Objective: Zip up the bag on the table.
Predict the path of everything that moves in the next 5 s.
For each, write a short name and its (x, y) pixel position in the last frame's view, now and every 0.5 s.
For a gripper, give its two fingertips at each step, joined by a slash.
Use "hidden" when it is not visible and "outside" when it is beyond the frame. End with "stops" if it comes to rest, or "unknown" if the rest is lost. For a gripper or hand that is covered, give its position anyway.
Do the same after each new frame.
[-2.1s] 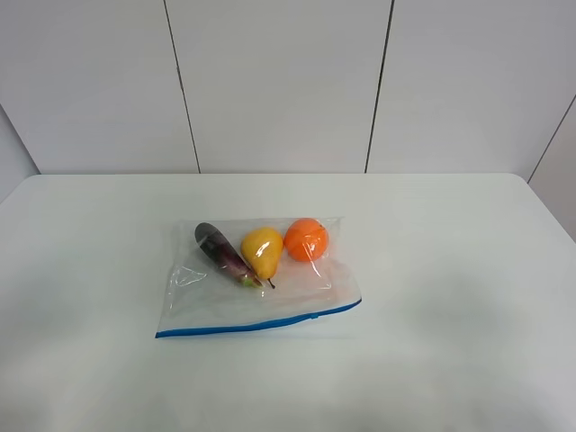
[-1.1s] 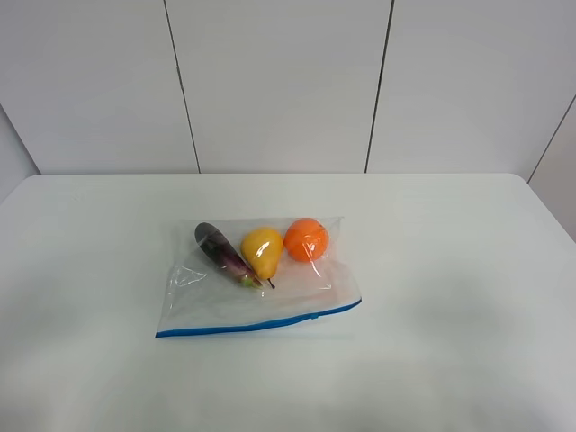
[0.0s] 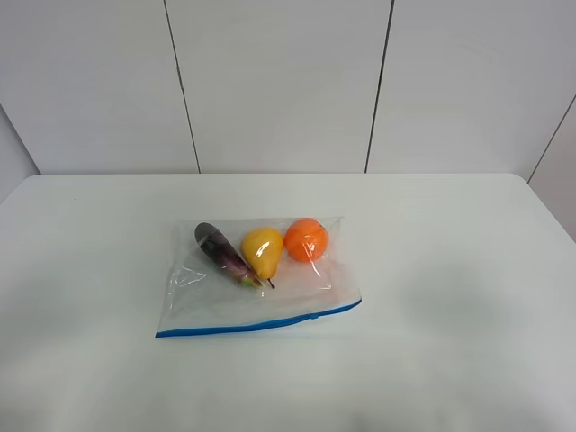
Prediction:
right gripper: outside outside (501, 212)/(561, 232) (447, 240)/(499, 255) (399, 266)/(436, 283) (358, 270)/(392, 287) (324, 281)/(359, 295) (326, 289)/(363, 302) (314, 300)/(349, 307) (327, 303)/(341, 305) (328, 299)/(336, 300)

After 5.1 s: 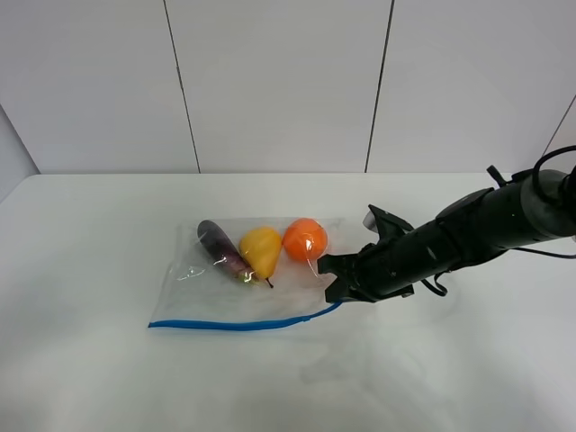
clear zip bag with blue zipper holding toy produce: (254, 274) (244, 245) (244, 228) (248, 227) stops
left gripper: outside outside outside outside outside outside outside outside (5, 134)/(33, 143) (19, 141)/(52, 155) (37, 157)/(71, 178)
right gripper: (327, 298)/(335, 299) (306, 259)/(314, 259) (300, 228)/(307, 229) (301, 220)/(308, 222) (303, 221)/(311, 223) stops

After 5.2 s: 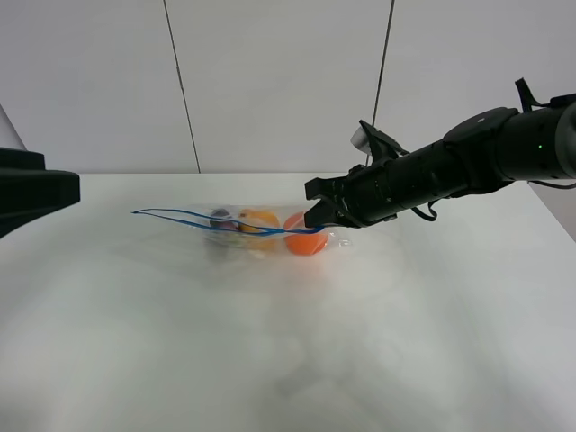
left gripper: (44, 164)/(79, 187) (108, 231)/(135, 274) (184, 266)/(206, 315) (204, 278)/(224, 325) (237, 266)/(255, 311) (274, 248)/(290, 289) (293, 240)/(305, 279) (288, 228)/(295, 260) (289, 228)/(295, 260) (295, 229)/(300, 259) (296, 236)/(299, 251)
right gripper: (305, 223)/(312, 225) (305, 223)/(312, 225) (305, 224)/(312, 226) (306, 225)/(313, 227) (306, 227)/(313, 228) (305, 229)/(312, 230) (305, 231)/(312, 233) (306, 234)/(313, 235) (307, 235)/(315, 237) stops

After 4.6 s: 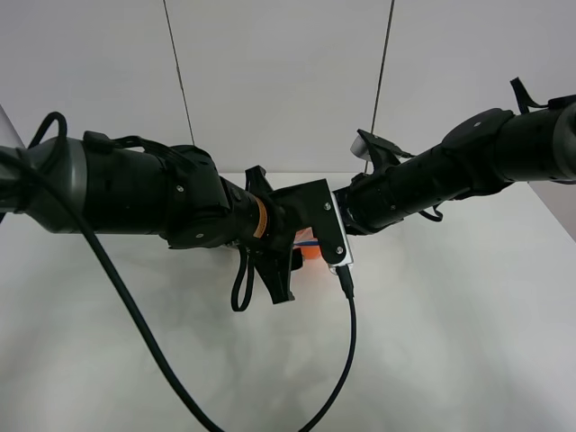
left gripper: (296, 229)/(301, 258) (296, 238)/(299, 249) (296, 240)/(298, 245) (296, 239)/(298, 244) (284, 233)/(285, 237) (259, 234)/(261, 238) (246, 227)/(248, 231) (228, 217)/(230, 221) (216, 212)/(218, 217) (198, 209)/(200, 213) (180, 205)/(182, 210)

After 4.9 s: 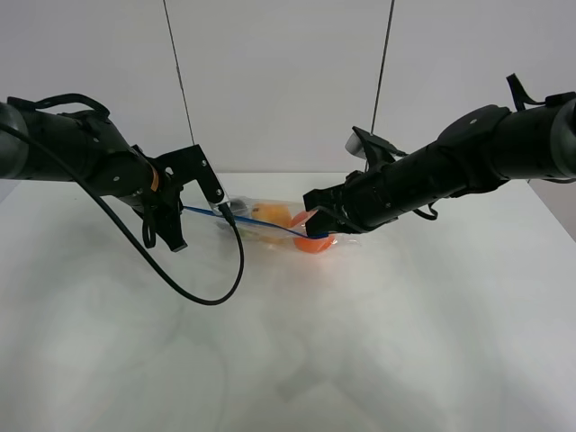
left gripper: (181, 205)/(183, 210) (177, 204)/(178, 209) (172, 204)/(174, 209) (175, 207)/(178, 212) (179, 209)/(183, 215) (168, 211)/(177, 222) (132, 208)/(147, 220) (104, 189)/(119, 187) (73, 167)/(86, 154) (29, 158)/(40, 144) outside
right gripper: (306, 231)/(313, 233) (308, 233)/(315, 235) (308, 233)/(315, 235) (310, 235)/(318, 237) (313, 237)/(320, 239) (314, 238)/(321, 239) stops

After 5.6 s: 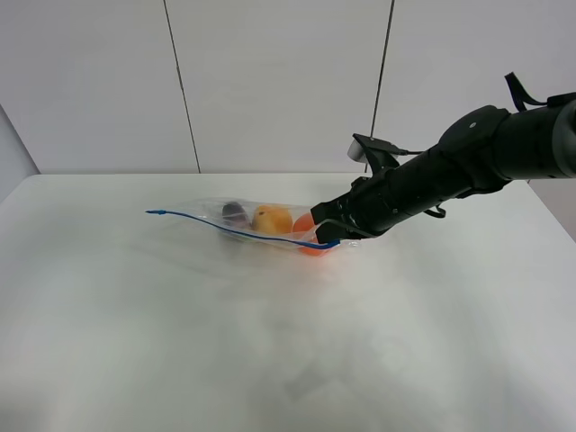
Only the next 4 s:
right gripper: (318, 240)/(325, 241) (318, 240)/(325, 241) (318, 241)/(325, 241) (318, 241)/(326, 242) (319, 241)/(326, 242) (319, 242)/(326, 243) (319, 242)/(326, 243) (313, 242)/(328, 241) (304, 239)/(338, 237)

